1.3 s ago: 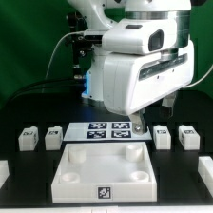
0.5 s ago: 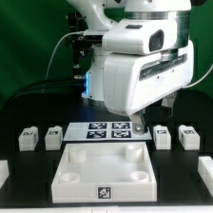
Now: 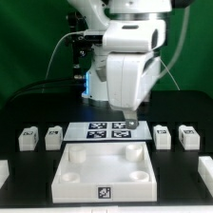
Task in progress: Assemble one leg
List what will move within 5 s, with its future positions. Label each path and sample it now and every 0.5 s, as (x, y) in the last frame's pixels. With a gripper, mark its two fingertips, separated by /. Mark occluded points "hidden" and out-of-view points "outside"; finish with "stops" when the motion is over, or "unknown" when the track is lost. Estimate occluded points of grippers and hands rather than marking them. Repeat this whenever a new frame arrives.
white square tabletop: (104, 173) (104, 173) (104, 173) (104, 174) (103, 177) (111, 178) (131, 182) (154, 185) (163, 186) stops
gripper: (130, 127)/(137, 113) (108, 154)/(106, 138) (105, 162)/(106, 145) (102, 158)/(103, 149) (103, 154)/(103, 153) (103, 154)/(103, 153) (129, 160)/(129, 159) (152, 163)/(152, 162) (152, 165)/(151, 162) (153, 172)/(149, 155) (153, 173)/(149, 155)

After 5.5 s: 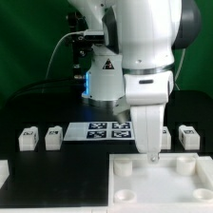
white table leg with markers: (189, 137) (189, 137) (189, 137) (189, 137) (189, 137) (189, 137) (189, 137) (190, 137) (192, 137) (194, 132) (197, 118)
gripper: (155, 159)/(157, 143) (179, 141)/(201, 129) (178, 138)/(211, 133) (182, 135)/outside (179, 132)/(211, 128) (181, 136)/(211, 132) (179, 137)/(209, 134) (183, 137)/(205, 135) (187, 137)/(201, 135) (187, 135)/(201, 133) (194, 105)/(209, 102)

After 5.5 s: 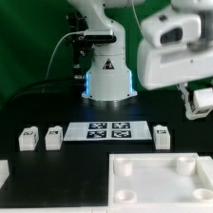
white table leg with markers: (201, 103) (199, 113) (196, 125) (193, 149) (204, 163) (204, 170) (202, 174) stops
gripper: (194, 98)/(211, 94) (204, 90)/outside (182, 120)/(202, 117) (177, 133)/(198, 131) (195, 149)/outside (192, 156)/(211, 153) (190, 163)/(209, 160) (182, 166)/outside (178, 167)/outside (183, 162)/outside (182, 166)/outside

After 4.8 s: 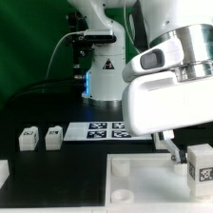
gripper: (184, 164)/outside (184, 166)/outside (193, 165)/outside (192, 164)/outside (194, 160)/outside (202, 158)/outside (191, 159)/outside (184, 169)/outside (201, 167)/outside (196, 167)/outside (198, 164)/(208, 174)

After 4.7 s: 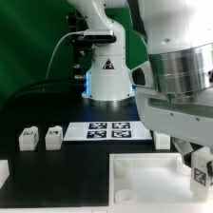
gripper: (195, 167)/(211, 174) (204, 163)/(211, 174) (202, 158)/outside (188, 165)/outside (196, 171)/outside (194, 170)/outside (200, 167)/(206, 176) (200, 164)/outside (192, 159)/outside (190, 165)/outside (197, 161)/outside

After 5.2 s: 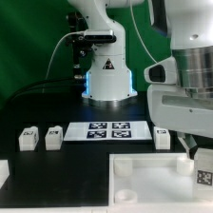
white square tabletop: (163, 186) (163, 186) (163, 185) (163, 183) (162, 184) (162, 184) (162, 184) (162, 184) (163, 184) (163, 181) (161, 184)
gripper: (200, 160)/outside (205, 163)/outside (208, 160)/outside outside outside (197, 158)/outside (185, 165)/outside (195, 165)/outside (194, 162)/(210, 170) (203, 161)/(201, 172) (204, 161)/(198, 173)

